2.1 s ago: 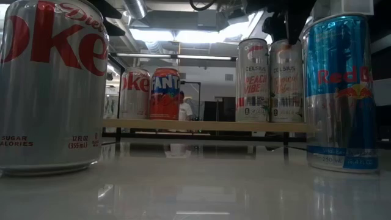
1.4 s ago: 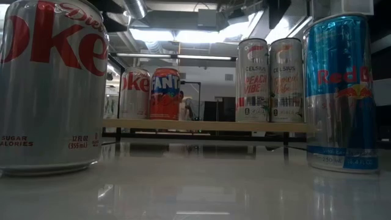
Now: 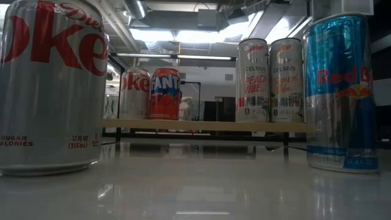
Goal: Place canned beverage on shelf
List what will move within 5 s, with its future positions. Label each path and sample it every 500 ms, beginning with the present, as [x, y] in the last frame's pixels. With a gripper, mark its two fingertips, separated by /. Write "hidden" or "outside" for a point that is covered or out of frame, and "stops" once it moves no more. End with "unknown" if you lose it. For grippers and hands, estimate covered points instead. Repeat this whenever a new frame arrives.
robot's left gripper: outside outside outside outside outside outside [93, 16]/outside [90, 37]/outside [82, 65]/[35, 32] [83, 64]/[34, 26] [82, 60]/[32, 15]
robot's right gripper: outside/[275, 4] outside/[275, 4] outside/[273, 3] outside/[274, 1] outside outside/[295, 19] outside/[291, 18] stops

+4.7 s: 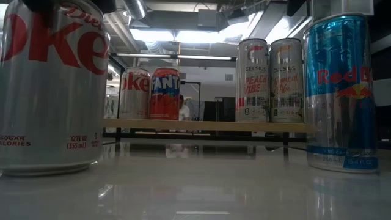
silver Diet Coke can: [52, 84] [45, 82] [79, 70] [112, 58] [145, 46] [146, 63] [141, 75] [137, 68] [128, 84] stops
robot's left gripper: [87, 62]/[40, 19] [80, 59]/[35, 18] [88, 57]/[55, 18] [136, 18]/outside [155, 37]/[149, 19] [157, 55]/[151, 43] [151, 61]/[143, 52] [144, 56]/[138, 46] [133, 77]/[126, 69] stops

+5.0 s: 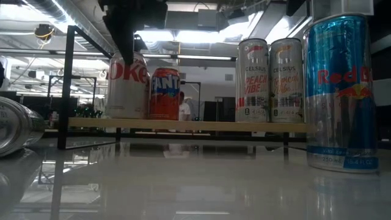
robot's left gripper: [131, 77]/[127, 68] [130, 77]/[126, 68] [128, 79]/[121, 69] [130, 78]/[125, 67] [139, 68]/[136, 54] [161, 22]/outside outside [116, 47]/[107, 9] [130, 68]/[134, 52] [129, 71]/[133, 59] [130, 71]/[134, 61]
robot's right gripper: outside/[289, 16] outside/[289, 16] outside/[289, 16] outside/[289, 16] outside/[289, 16] outside/[289, 16] outside/[295, 0] outside outside stops

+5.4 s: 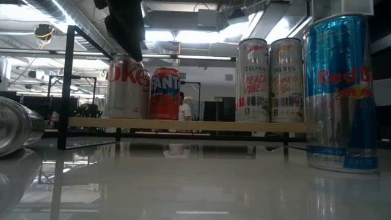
blue Red Bull can: [340, 94] [340, 94] [340, 94] [340, 94] [340, 94] [340, 94] [340, 94] [340, 94] [340, 94] [346, 91] [357, 80]
robot's left gripper: [140, 63]/[143, 44] [144, 53]/[144, 27] [146, 50]/[144, 23] [146, 50]/[144, 23] [146, 49]/[144, 21] [139, 42]/[130, 7] [140, 41]/[131, 7] [141, 40]/[132, 6] [141, 40]/[133, 7] [143, 40]/[136, 9] [143, 40]/[136, 9]
robot's right gripper: outside outside outside outside outside/[317, 20] [374, 1]/[325, 44] [367, 19]/[322, 55] [354, 22]/[316, 54] [359, 54]/[319, 78] [360, 56]/[326, 78] [378, 40]/[336, 71]

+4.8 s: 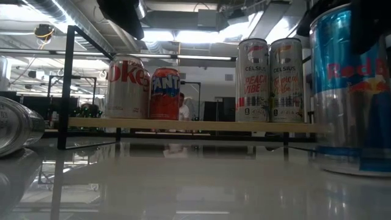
blue Red Bull can: [353, 89] [362, 66] [286, 30] [221, 3] [204, 12] [206, 43] [209, 74] [209, 89] stops
robot's left gripper: [143, 40]/[136, 9] [143, 40]/[136, 9] [134, 39]/[119, 0] [126, 6]/outside outside [133, 5]/outside [139, 14]/outside stops
robot's right gripper: [363, 51]/[329, 74] [376, 10]/[332, 58] outside/[277, 34] outside outside [211, 30]/[211, 42] [207, 62]/[207, 71] [205, 76]/[205, 83] [205, 79]/[205, 86] stops

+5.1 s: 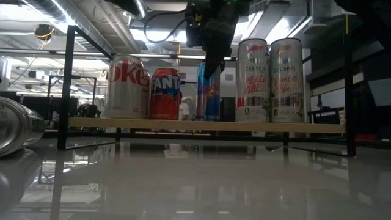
robot's left gripper: [139, 15]/outside [139, 15]/outside [135, 13]/outside [115, 2]/outside outside outside stops
robot's right gripper: [205, 78]/[205, 88] [205, 77]/[205, 88] [204, 71]/[204, 82] [204, 48]/[203, 62] [203, 18]/[198, 38] outside/[202, 4] outside outside outside outside outside

